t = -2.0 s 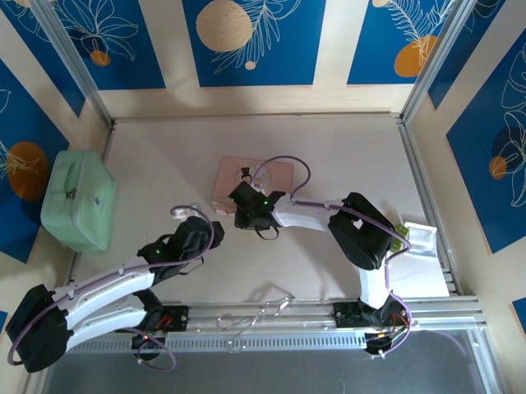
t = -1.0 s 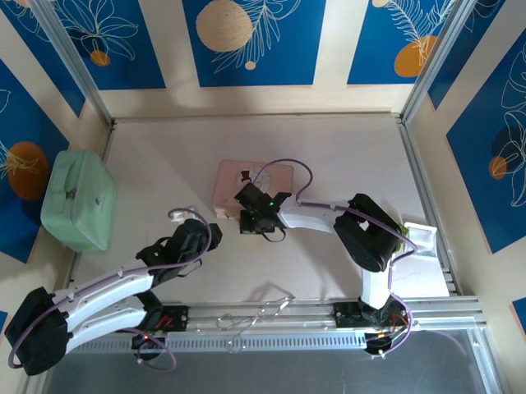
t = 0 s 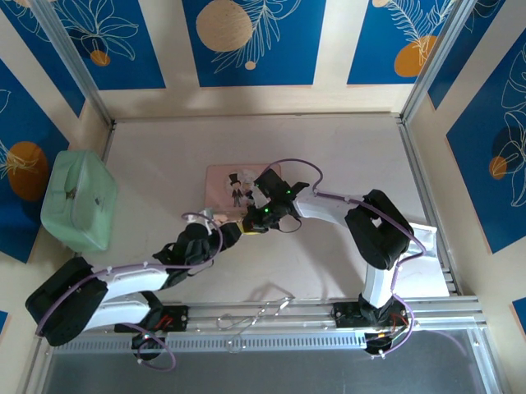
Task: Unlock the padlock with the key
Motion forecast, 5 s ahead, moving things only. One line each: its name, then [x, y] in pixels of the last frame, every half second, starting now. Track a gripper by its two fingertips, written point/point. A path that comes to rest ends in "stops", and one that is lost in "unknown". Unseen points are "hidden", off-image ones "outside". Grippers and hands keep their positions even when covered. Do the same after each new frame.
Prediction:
robot's left gripper: [224, 228]/[235, 222] [225, 229]/[237, 220] [236, 224]/[242, 217] [234, 223]/[238, 218] [228, 229]/[229, 228] [229, 218]/[229, 218] [229, 221]/[229, 221] [232, 217]/[232, 216] [232, 217]/[232, 217] [231, 219]/[231, 218] [222, 232]/[227, 225]

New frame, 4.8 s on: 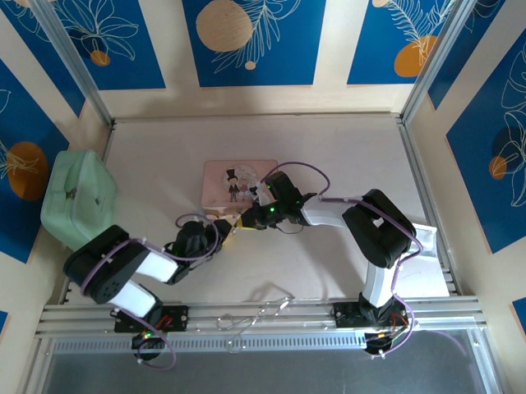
robot's left gripper: [225, 229]/[228, 222] [222, 233]/[226, 226] [225, 229]/[228, 224] [230, 226]/[230, 223] [197, 227]/[200, 220] [195, 234]/[201, 226] [186, 202]/[197, 192] [190, 198]/[203, 190] [194, 196]/[207, 188] stops
robot's right gripper: [240, 227]/[240, 227] [238, 226]/[239, 226] [238, 226]/[238, 226] [237, 226]/[237, 226] [240, 236]/[251, 238] [229, 224]/[248, 228] [240, 227]/[259, 231] [252, 220]/[269, 225] [237, 219]/[256, 224] [233, 215]/[253, 219] [232, 219]/[249, 222]

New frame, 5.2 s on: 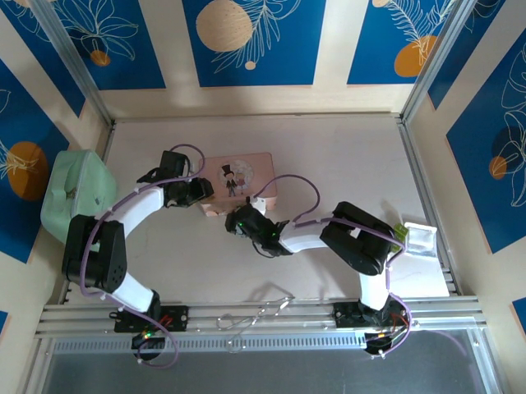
robot's right gripper: [232, 219]/[248, 221] [234, 218]/[245, 219] [237, 216]/[241, 217] [242, 216]/[251, 217] [234, 212]/[246, 213] [232, 216]/[247, 216] [236, 215]/[244, 215] [238, 215]/[244, 215] [255, 216]/[256, 216] [240, 214]/[252, 216] [234, 211]/[245, 210]

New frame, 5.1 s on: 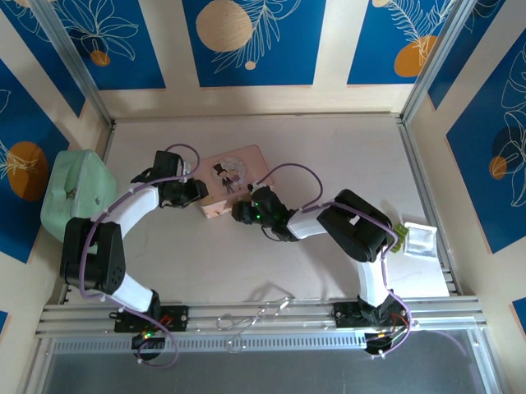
robot's right gripper: [234, 210]/[244, 209] [236, 211]/[239, 210] [237, 213]/[239, 213] [238, 220]/[239, 220] [238, 222]/[238, 223] [237, 223]/[238, 223] [241, 225]/[242, 225] [242, 225]/[243, 225] stops

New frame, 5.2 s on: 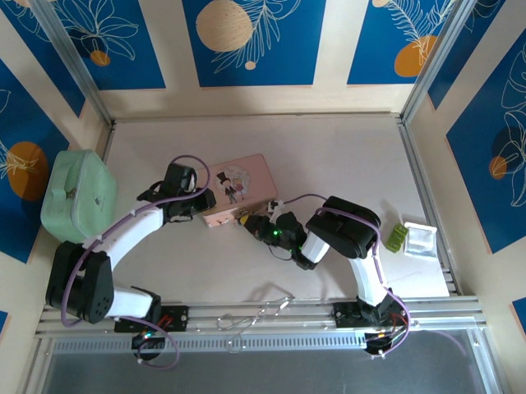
small blue padlock: [241, 218] [241, 218] [241, 218] [241, 217] [241, 217] [243, 216] [247, 215] [254, 216] [269, 227] [274, 251] [262, 254]
small silver key: [238, 223] [238, 223] [239, 223] [239, 223] [239, 222] [241, 222] [244, 220] [251, 221] [266, 233] [273, 260] [264, 265]
robot's left gripper: [198, 202]/[208, 198] [198, 202]/[207, 198] [198, 202]/[207, 198] [198, 202]/[207, 198] [198, 201]/[207, 198] [198, 201]/[208, 198] [199, 201]/[208, 198] [199, 201]/[208, 198] [201, 193]/[211, 189] [202, 203]/[213, 199] [200, 222]/[211, 218]
robot's right gripper: [244, 221]/[244, 221] [244, 221]/[244, 221] [244, 220]/[245, 220] [244, 220]/[244, 220] [244, 219]/[244, 220] [245, 219]/[246, 220] [248, 217]/[248, 217] [257, 218]/[257, 219] [272, 210]/[273, 210] [276, 261]/[277, 261] [263, 253]/[270, 254]

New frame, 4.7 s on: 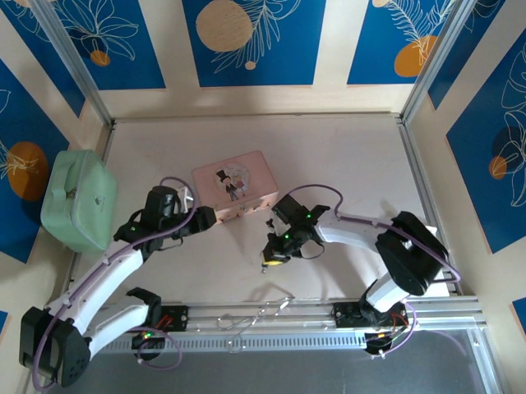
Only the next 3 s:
robot's left gripper: [200, 217]/[211, 213] [199, 223]/[210, 219] [178, 193]/[197, 188] [137, 187]/[169, 182] [136, 191]/[165, 187] [145, 191]/[173, 188] [146, 188]/[175, 185]
robot's right gripper: [267, 262]/[267, 262] [267, 247]/[278, 250] [295, 208]/[322, 207] [342, 207]/[375, 209] [350, 201]/[379, 207] [334, 188]/[360, 188] [334, 185]/[360, 185]

